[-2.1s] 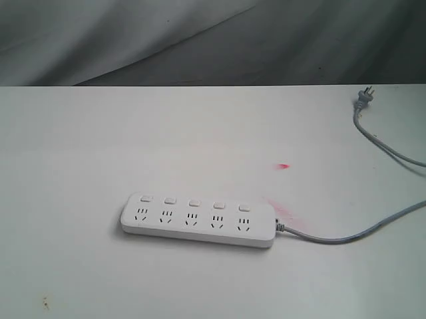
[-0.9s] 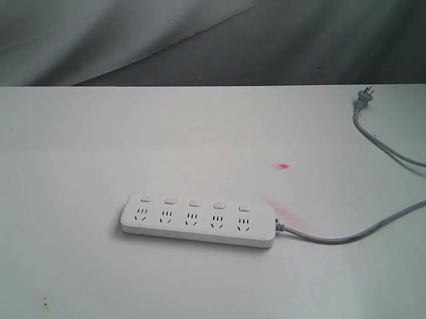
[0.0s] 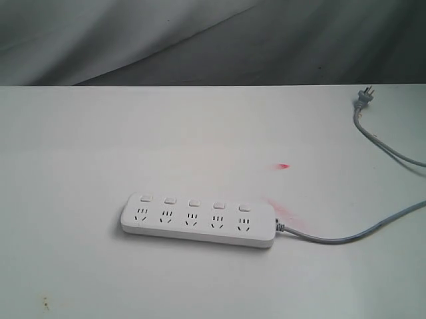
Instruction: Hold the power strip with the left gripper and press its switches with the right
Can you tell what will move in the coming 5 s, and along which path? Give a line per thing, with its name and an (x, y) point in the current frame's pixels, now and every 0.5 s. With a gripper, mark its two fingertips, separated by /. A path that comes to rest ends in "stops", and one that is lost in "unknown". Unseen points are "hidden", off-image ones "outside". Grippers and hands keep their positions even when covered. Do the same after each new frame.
left gripper: outside outside outside (34, 148)/(31, 154) (82, 170)/(79, 177) (94, 155)/(89, 176) (103, 154)/(93, 194) (123, 172)/(108, 213) (139, 187)/(121, 229) (142, 190)/(126, 228) (145, 193)/(132, 228)

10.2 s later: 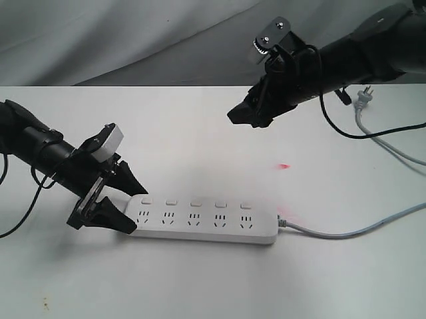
right gripper: (228, 115)/(232, 122) (173, 152)/(178, 158) (143, 182)/(148, 188) (138, 193)/(143, 198) (136, 195)/(141, 200) (140, 195)/(146, 200) (142, 195)/(147, 200) (136, 196)/(142, 200) (133, 196)/(138, 201) (136, 197)/(141, 201) (140, 197)/(146, 201)

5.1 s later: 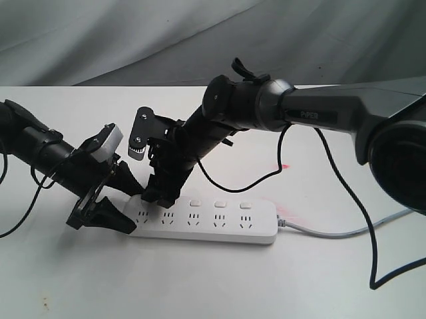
right gripper: (141, 197)/(146, 201) (140, 197)/(146, 201) (156, 186)/(161, 191) (164, 194)/(169, 198) (164, 193)/(169, 198) (163, 192)/(168, 196) (161, 195)/(166, 199) (158, 197)/(163, 202) (160, 196)/(166, 201) (192, 152)/(197, 158) (186, 191)/(192, 197)

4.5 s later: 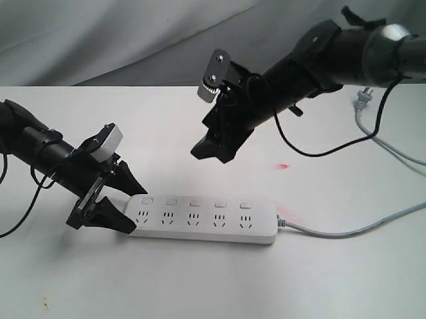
right gripper: (192, 152)/(197, 158) (186, 191)/(192, 197) (186, 199)/(192, 203) (184, 200)/(190, 205) (185, 199)/(190, 204) (196, 189)/(201, 194) (214, 158)/(219, 164) (215, 190)/(220, 196) (211, 199)/(216, 204) (209, 199)/(214, 204) (215, 178)/(221, 184)

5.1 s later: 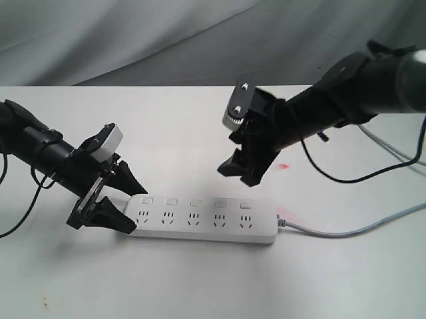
right gripper: (218, 169)/(224, 175) (234, 189)/(239, 195) (236, 197)/(242, 203) (237, 198)/(242, 204) (237, 199)/(242, 204) outside outside outside outside outside outside

